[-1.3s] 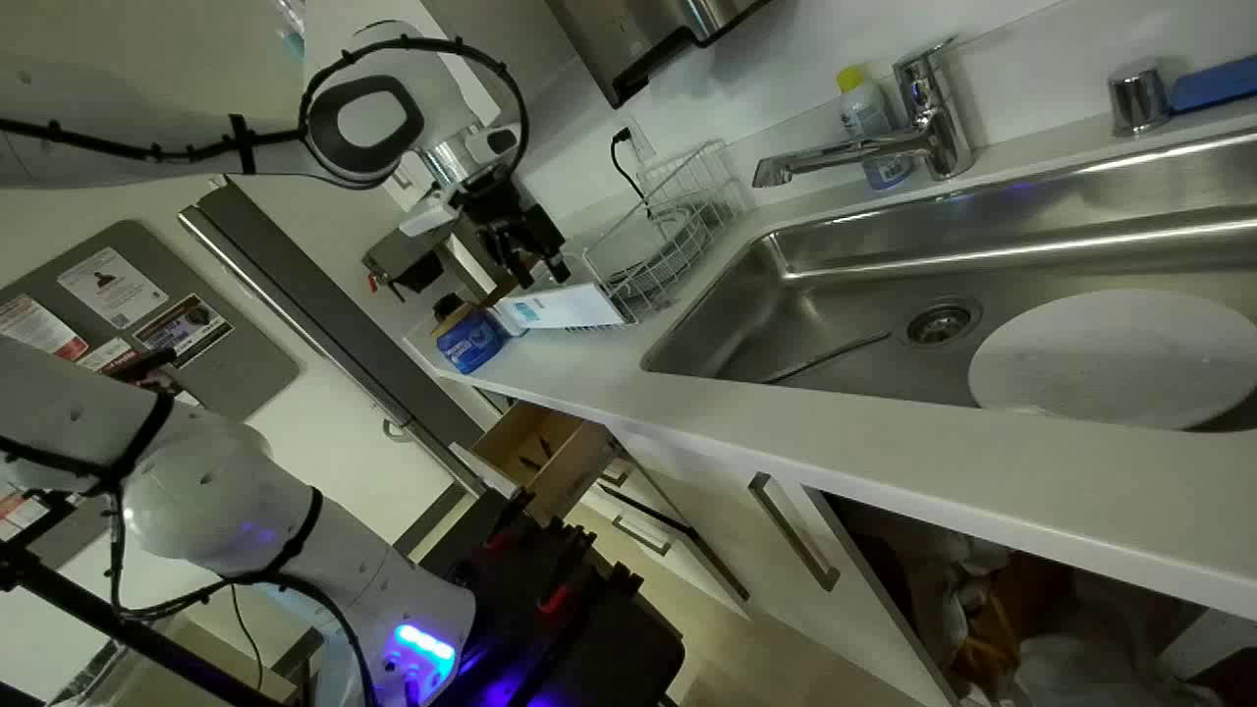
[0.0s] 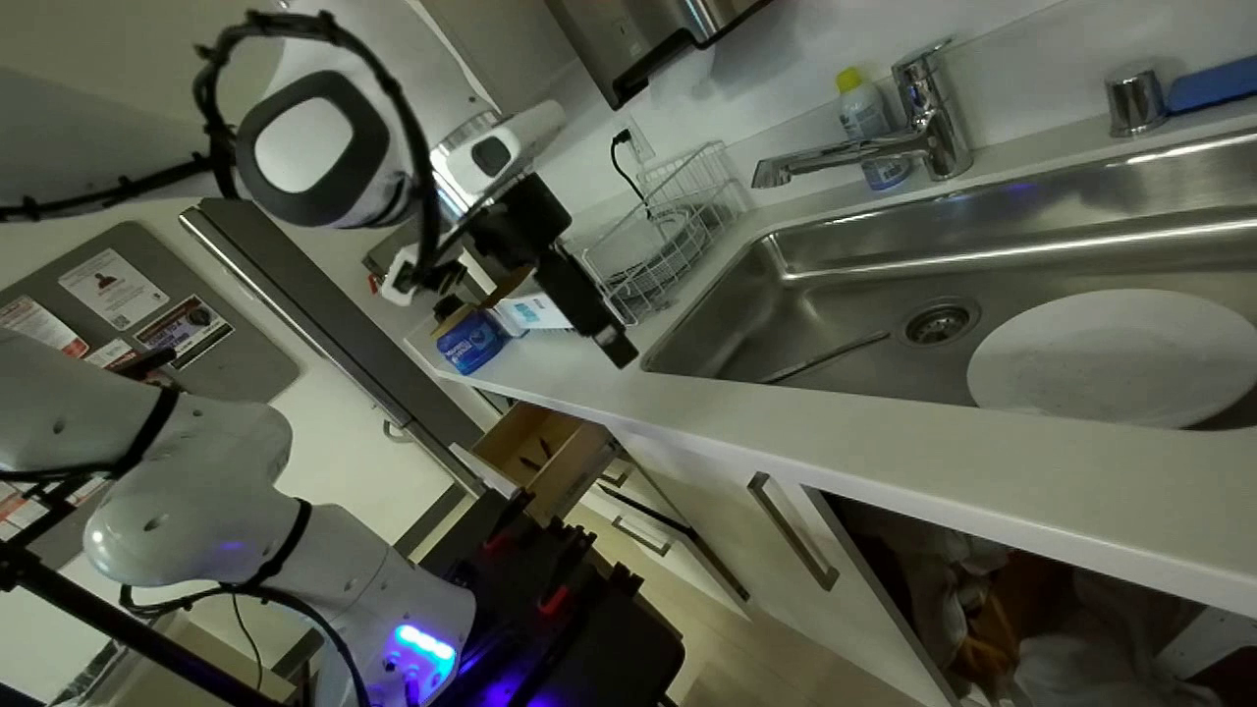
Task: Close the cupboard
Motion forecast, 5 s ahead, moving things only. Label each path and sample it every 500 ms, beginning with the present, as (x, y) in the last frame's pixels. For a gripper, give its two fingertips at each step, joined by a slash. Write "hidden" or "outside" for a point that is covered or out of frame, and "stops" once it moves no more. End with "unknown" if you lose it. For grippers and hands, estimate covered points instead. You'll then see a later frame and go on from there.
white cupboard door with metal handle: hidden hidden hidden hidden hidden hidden (731, 687) (770, 688) (841, 688) (911, 673) (978, 642)
gripper: (632, 354)/(619, 334) (603, 556)/(628, 482) (608, 569)/(641, 478) outside/(673, 619) outside/(718, 661) outside outside outside outside outside (824, 620)/(824, 620)

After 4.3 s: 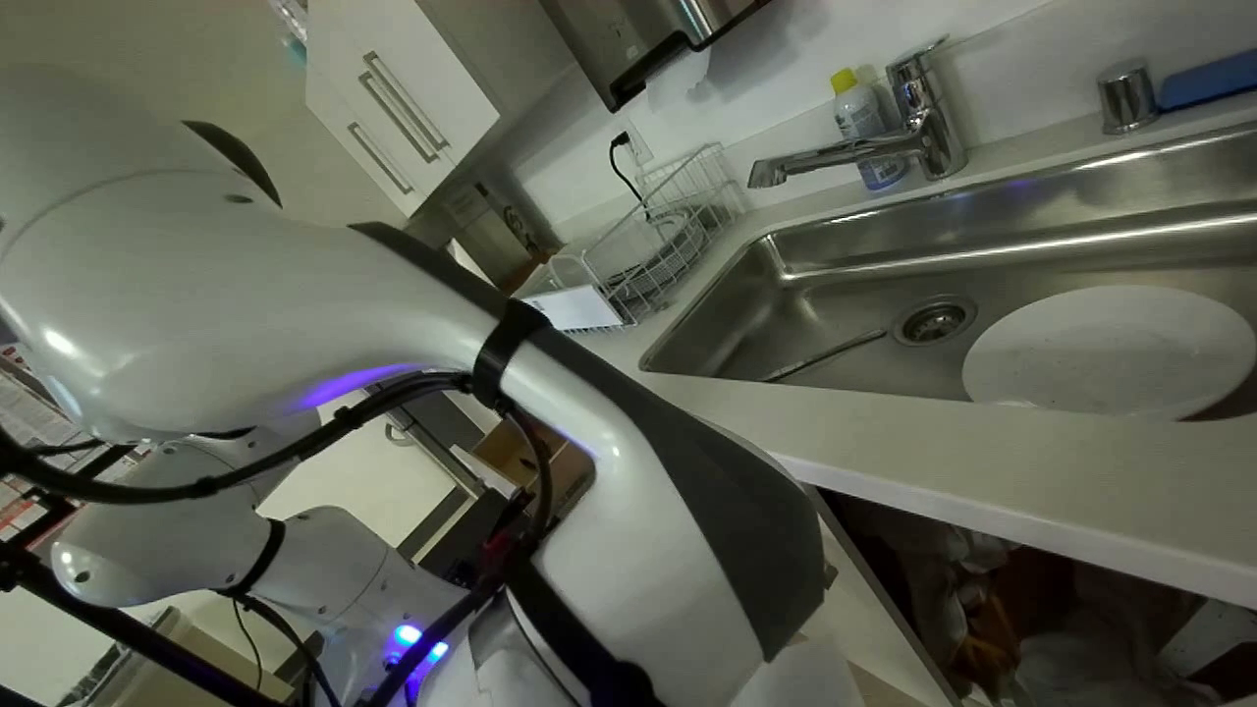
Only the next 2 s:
white cupboard door with metal handle: (880, 687) (947, 656) (1014, 625) (1041, 613) (1041, 613)
gripper: outside outside (813, 527)/(814, 527) (762, 531)/(762, 530) (690, 534)/(690, 533)

